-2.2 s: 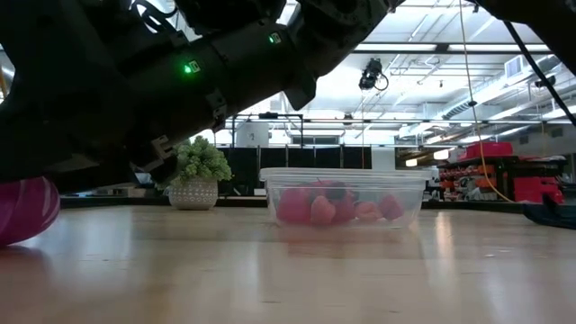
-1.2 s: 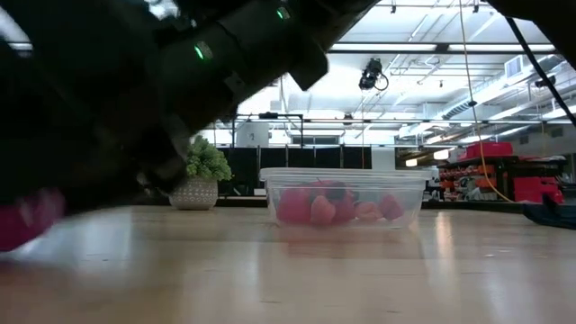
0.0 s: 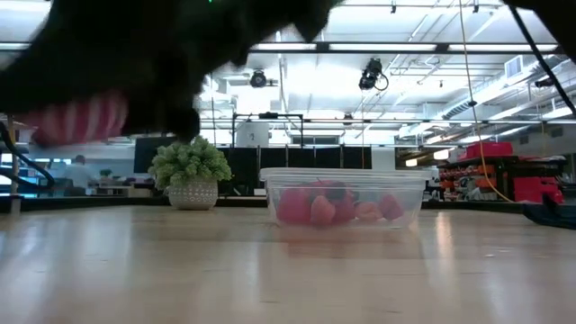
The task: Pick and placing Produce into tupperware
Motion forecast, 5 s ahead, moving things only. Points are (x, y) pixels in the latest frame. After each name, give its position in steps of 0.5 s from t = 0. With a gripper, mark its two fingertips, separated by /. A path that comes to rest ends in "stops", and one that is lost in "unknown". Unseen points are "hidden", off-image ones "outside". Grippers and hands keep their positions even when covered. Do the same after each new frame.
purple striped onion: (76, 113) (204, 132) (332, 151) (349, 149) (381, 192) (388, 201) stops
robot's left gripper: outside outside outside outside outside outside outside (106, 30)/(100, 10) outside (158, 18)/(153, 3) (168, 15)/(163, 1)
robot's right gripper: outside/(41, 147) (286, 122)/(292, 123) (354, 181)/(360, 175) (340, 166)/(347, 168) (342, 159)/(350, 163) (370, 120)/(374, 130) outside (462, 18)/(447, 52) outside (461, 7)/(441, 41) (462, 59)/(441, 88)

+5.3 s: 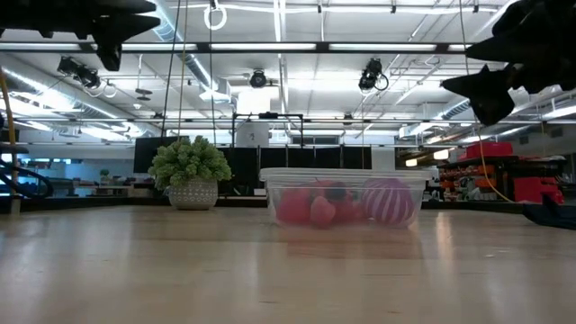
robot's left gripper: (161, 20)/(157, 7) (150, 26)/(144, 13) (152, 47)/(147, 35) (152, 63)/(147, 52) stops
robot's right gripper: (463, 55)/(442, 85) (459, 54)/(440, 84) (459, 54)/(440, 83) (459, 62)/(440, 90) (458, 65)/(440, 92) (460, 72)/(442, 99) (469, 36)/(446, 68) (479, 17)/(454, 52) (478, 33)/(452, 65) (480, 70)/(456, 97) (484, 90)/(459, 113)

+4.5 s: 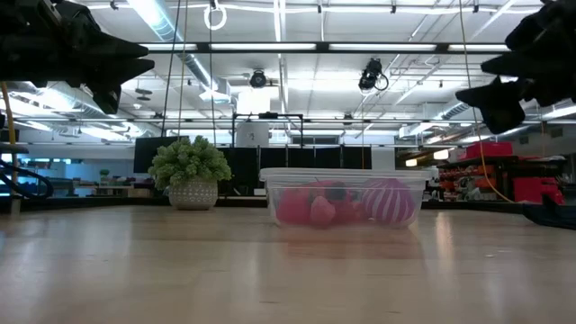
robot's right gripper: (480, 70)/(456, 97) (484, 90)/(459, 113) stops

